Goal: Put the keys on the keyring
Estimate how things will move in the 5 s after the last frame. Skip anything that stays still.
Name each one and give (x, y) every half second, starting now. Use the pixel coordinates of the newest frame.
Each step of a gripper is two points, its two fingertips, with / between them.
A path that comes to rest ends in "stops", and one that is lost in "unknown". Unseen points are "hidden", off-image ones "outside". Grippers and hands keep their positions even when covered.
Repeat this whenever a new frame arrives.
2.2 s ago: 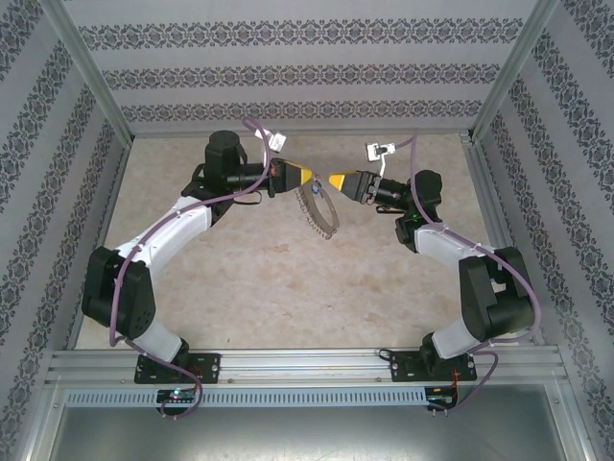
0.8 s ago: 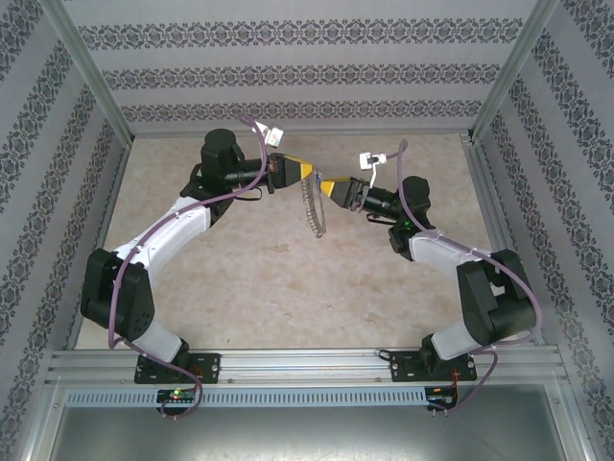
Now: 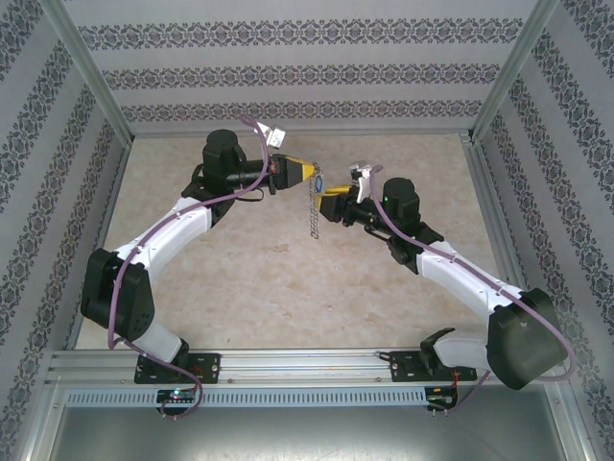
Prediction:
robot's right gripper: (317, 197)/(326, 193) (316, 190)/(326, 185) (316, 190)/(318, 188) (311, 198)/(312, 197) (307, 197)/(307, 196) (326, 195)/(334, 190) (327, 171)/(332, 170) (328, 164)/(330, 165) (325, 165)/(325, 166) (322, 166)/(323, 166) (318, 169)/(318, 169)

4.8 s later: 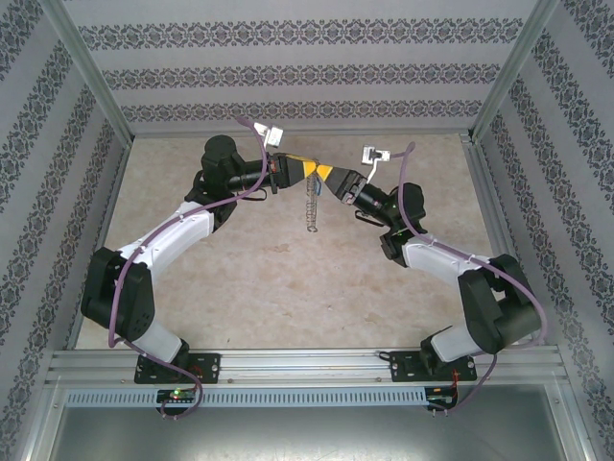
large metal keyring with small rings: (312, 197) (313, 200) (321, 197) (311, 213) (315, 213) (310, 215) (310, 214) (311, 212) (312, 210) (315, 210) (319, 207)
key with blue tag: (319, 186) (313, 186) (320, 191) (319, 202) (319, 203) (319, 203) (319, 202) (321, 201) (322, 200) (323, 195) (323, 192)
robot's left gripper: (315, 165)/(315, 165) (314, 165)/(314, 165) (305, 163)/(312, 173) (307, 175)/(310, 179) (308, 178)/(311, 182) (309, 182)/(312, 185) (314, 183)/(316, 185) (316, 185)/(317, 185) (318, 187)/(318, 187) (316, 175)/(316, 175) (317, 172)/(317, 173)
robot's right gripper: (319, 168)/(319, 168) (319, 169)/(319, 169) (321, 174)/(321, 174) (317, 187)/(317, 187) (317, 187)/(317, 187) (317, 187)/(317, 187) (317, 187)/(317, 187) (318, 187)/(318, 186) (345, 180)/(349, 179) (331, 207)/(337, 201) (323, 203)/(330, 196)

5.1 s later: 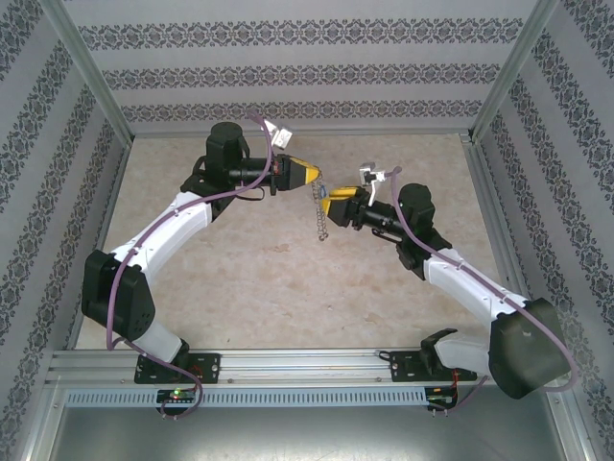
large metal keyring with small rings: (319, 206) (319, 206) (307, 200) (315, 202) (323, 207) (323, 210) (323, 208) (323, 206) (322, 204) (321, 202) (319, 200)
key with blue tag: (323, 192) (323, 190) (311, 195) (317, 196) (324, 196) (323, 194) (324, 194) (324, 193) (324, 192) (324, 189) (323, 186)
robot's left gripper: (317, 173)/(317, 173) (320, 174)/(320, 174) (320, 174)/(320, 174) (321, 175)/(321, 175) (323, 171)/(323, 172) (322, 173)/(322, 173) (322, 172)/(322, 172) (323, 172)/(323, 172) (323, 172)/(323, 172) (323, 170)/(324, 172) (301, 152)/(317, 165)
robot's right gripper: (322, 201)/(330, 194) (321, 198)/(321, 197) (308, 203)/(309, 202) (305, 207)/(309, 203) (331, 210)/(337, 205) (335, 183)/(339, 181) (333, 175)/(336, 174) (328, 175)/(331, 175) (326, 176)/(328, 175) (327, 173)/(327, 173) (330, 170)/(330, 170)

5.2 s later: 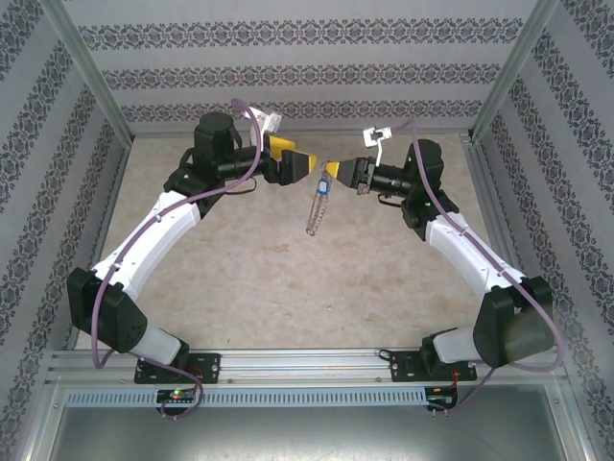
large metal keyring with small rings: (319, 199) (315, 190) (317, 190) (314, 184) (313, 187) (308, 187) (312, 194) (314, 189) (319, 183) (314, 183) (312, 178)
key with blue tag: (323, 185) (318, 182) (317, 180) (317, 176) (317, 176) (314, 176) (316, 177) (317, 175) (319, 170) (318, 169) (313, 169)
robot's left gripper: (295, 146)/(314, 159) (271, 133)/(293, 144) (294, 149)/(300, 154) (305, 159)/(307, 161) (309, 159)/(312, 161) (314, 158)/(316, 160) (315, 159)/(315, 159) (316, 158)/(316, 158) (317, 150)/(317, 151) stops
robot's right gripper: (328, 167)/(328, 167) (320, 164)/(320, 164) (322, 162)/(322, 162) (322, 158)/(322, 158) (320, 158)/(320, 158) (317, 158)/(317, 158) (316, 158)/(317, 158) (327, 155)/(331, 154) (322, 179)/(328, 177) (318, 172)/(326, 168) (317, 171)/(317, 170)

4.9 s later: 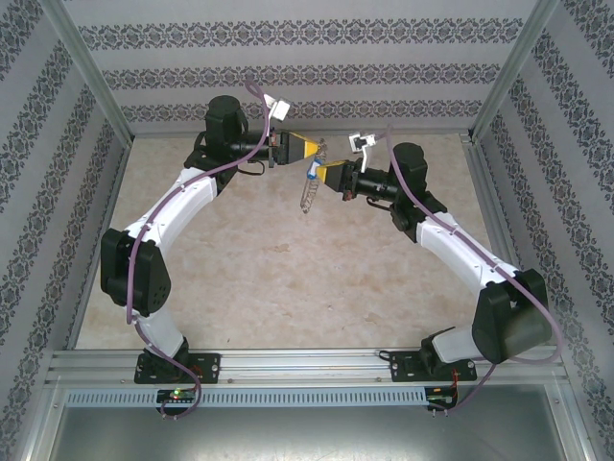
large metal keyring with small rings: (314, 177) (307, 181) (312, 181) (320, 184) (324, 184) (312, 184) (318, 185) (319, 185) (317, 191) (308, 192) (315, 194)
key with blue tag: (315, 168) (308, 173) (312, 173) (316, 171) (318, 170) (314, 173) (316, 174) (319, 173) (326, 174) (323, 165) (330, 166)
robot's left gripper: (317, 148)/(317, 148) (317, 150)/(317, 150) (317, 151)/(317, 152) (317, 152)/(317, 152) (316, 150)/(316, 150) (316, 153)/(316, 154) (316, 155)/(316, 155) (316, 159)/(316, 159) stops
robot's right gripper: (318, 170)/(318, 170) (312, 174)/(312, 174) (316, 174)/(317, 174) (322, 173)/(322, 173) (325, 169)/(325, 169) (316, 177)/(316, 177) (320, 177)/(321, 176) (323, 174)/(324, 174) (330, 175)/(330, 175) (327, 165)/(328, 165) (338, 172)/(338, 171)

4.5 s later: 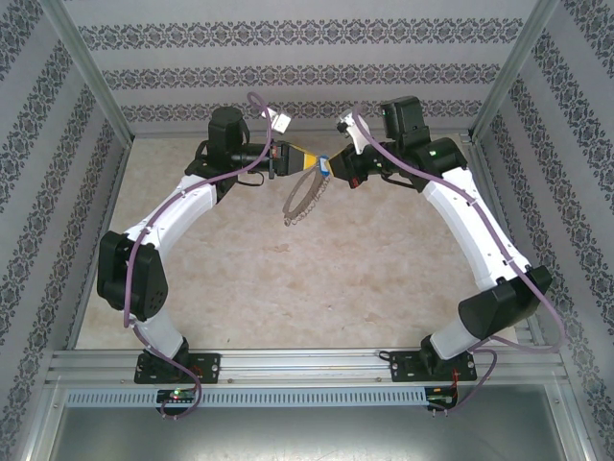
large metal keyring with small rings: (308, 192) (315, 194) (318, 194) (314, 193) (315, 192) (316, 191) (317, 191) (317, 192) (317, 192) (325, 192) (309, 179)
key with blue tag: (323, 165) (330, 166) (334, 167) (335, 166) (334, 165) (334, 164) (334, 164) (334, 164) (335, 165) (336, 168) (311, 161)
robot's left gripper: (316, 160)/(316, 160) (317, 161)/(317, 161) (319, 162)/(319, 162) (318, 163)/(318, 163) (319, 163)/(319, 163) (319, 162)/(319, 162) (319, 164)/(319, 164) (318, 163)/(318, 164) (316, 164)/(317, 165) (293, 166)/(301, 169) (258, 154)/(270, 155)
robot's right gripper: (327, 165)/(328, 165) (338, 172)/(338, 171) (338, 163)/(338, 163) (340, 166)/(341, 165) (343, 166)/(343, 165) (342, 163)/(342, 163) (333, 160)/(334, 160) (339, 162)/(340, 162) (340, 165)/(340, 164) (338, 167)/(339, 166) (312, 156)/(312, 156)

